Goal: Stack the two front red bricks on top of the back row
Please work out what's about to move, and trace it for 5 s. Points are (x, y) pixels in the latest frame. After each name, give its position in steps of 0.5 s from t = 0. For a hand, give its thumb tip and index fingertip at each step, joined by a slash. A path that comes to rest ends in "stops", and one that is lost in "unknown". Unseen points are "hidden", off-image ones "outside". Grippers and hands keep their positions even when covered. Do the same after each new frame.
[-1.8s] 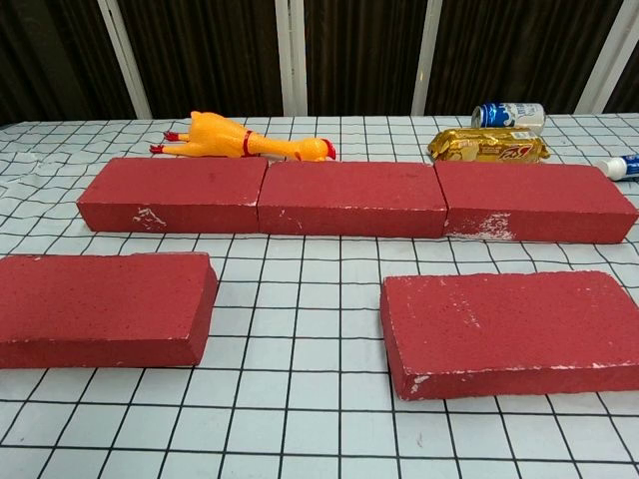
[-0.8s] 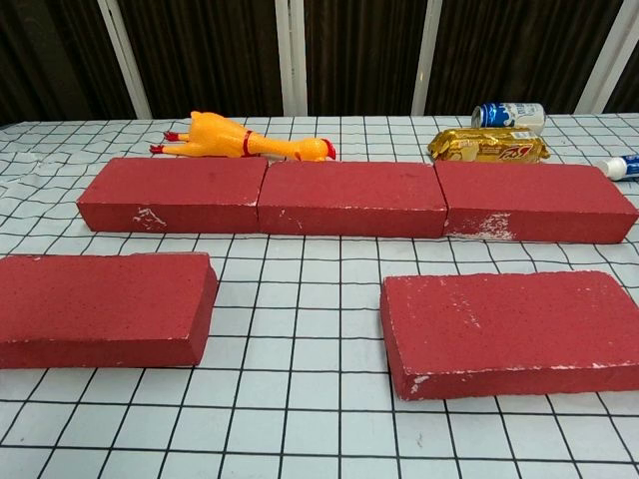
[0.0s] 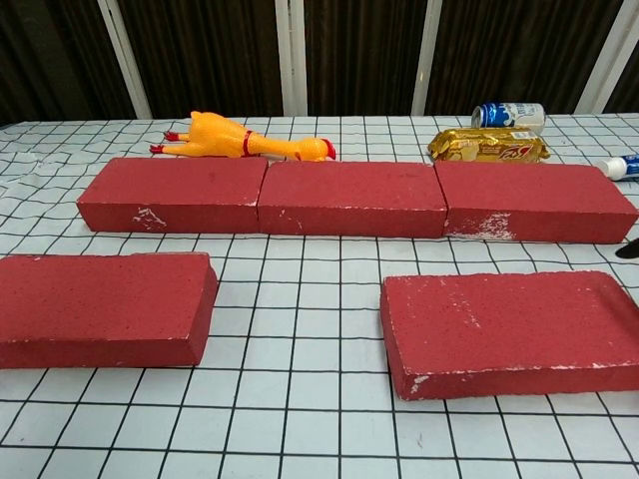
chipped red brick: (519, 331) (519, 331) (519, 331) (519, 331) (519, 331) (513, 329) (519, 296) (503, 203) (475, 130) (444, 163) (440, 165)
right robot hand: (637, 374)/(616, 253) (620, 384)/(552, 260) (590, 390)/(499, 266) (555, 387)/(474, 268) (544, 381)/(467, 269) (531, 378)/(458, 262) (534, 341)/(464, 227) (509, 235)/(457, 143) (476, 152)/(439, 76) (446, 182)/(409, 117) (442, 184)/(404, 118)

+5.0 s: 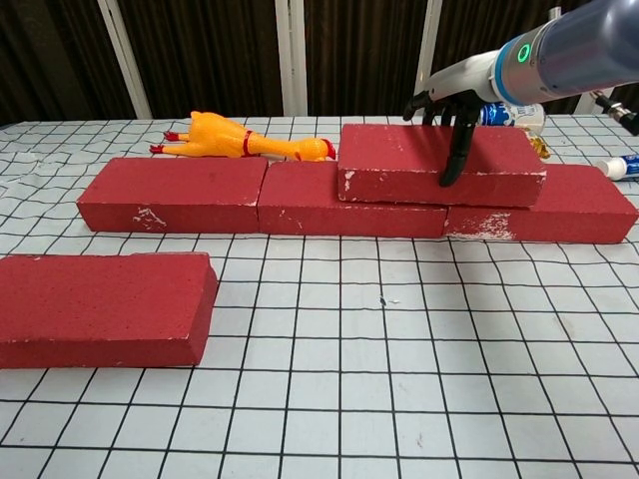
right robot hand: (442, 184)/(404, 118) (447, 184)/(409, 119) (444, 189)/(405, 124) (446, 187)/(408, 123) (445, 188)/(406, 123) (442, 190)/(404, 126) (441, 191)/(402, 129) (441, 192)/(401, 130) (473, 163)/(427, 96) outside outside

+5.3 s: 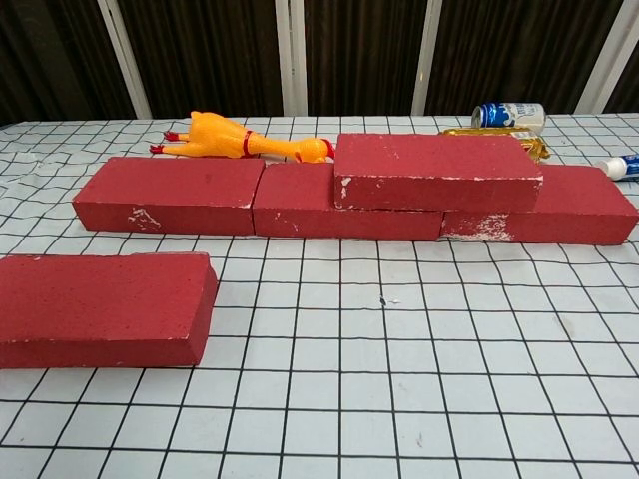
red brick: (88, 309) (88, 309) (88, 309) (88, 309) (88, 309) (90, 307) (91, 307) (104, 270) (131, 197) (170, 138) (204, 134)
left robot hand: outside outside (0, 313)/(62, 219) (6, 337)/(88, 239) (23, 344)/(109, 243) (36, 344)/(119, 246) (40, 347)/(120, 252) (60, 307)/(129, 217) (97, 221)/(159, 149) (143, 158)/(191, 96) (178, 154)/(213, 93)

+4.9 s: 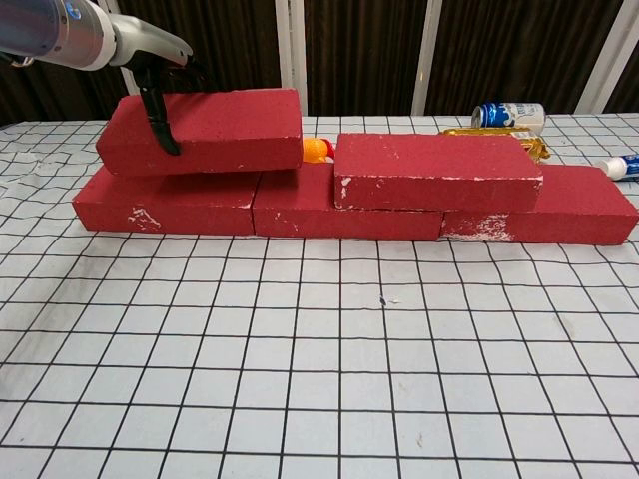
red brick: (204, 133) (208, 140) (211, 148) (217, 153) (226, 159) (231, 161) (235, 163) (239, 162) stops
left robot hand: (178, 153)/(213, 92) (181, 160)/(217, 100) (184, 166)/(225, 108) (190, 170)/(232, 113) (197, 177)/(243, 121) (202, 179)/(247, 123) (207, 180)/(251, 124) (211, 180)/(254, 124) stops

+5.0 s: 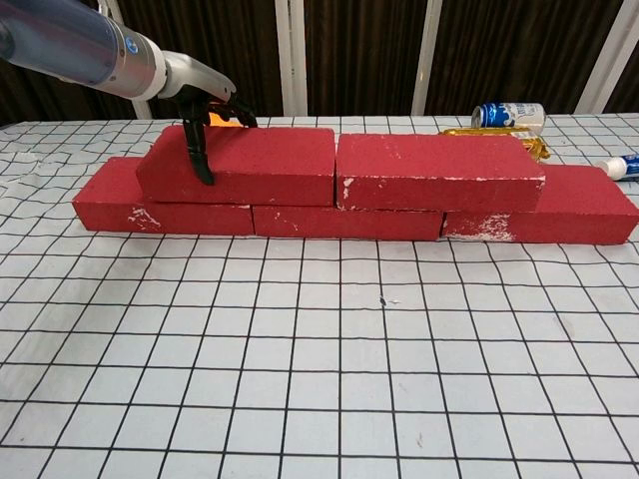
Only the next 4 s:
left robot hand: (212, 184)/(257, 128) (216, 185)/(263, 128) (216, 178)/(264, 121) (159, 141)/(211, 85) (88, 161)/(143, 113) (90, 189)/(144, 142) (103, 199)/(155, 149) (112, 204)/(163, 153) (65, 180)/(125, 131)

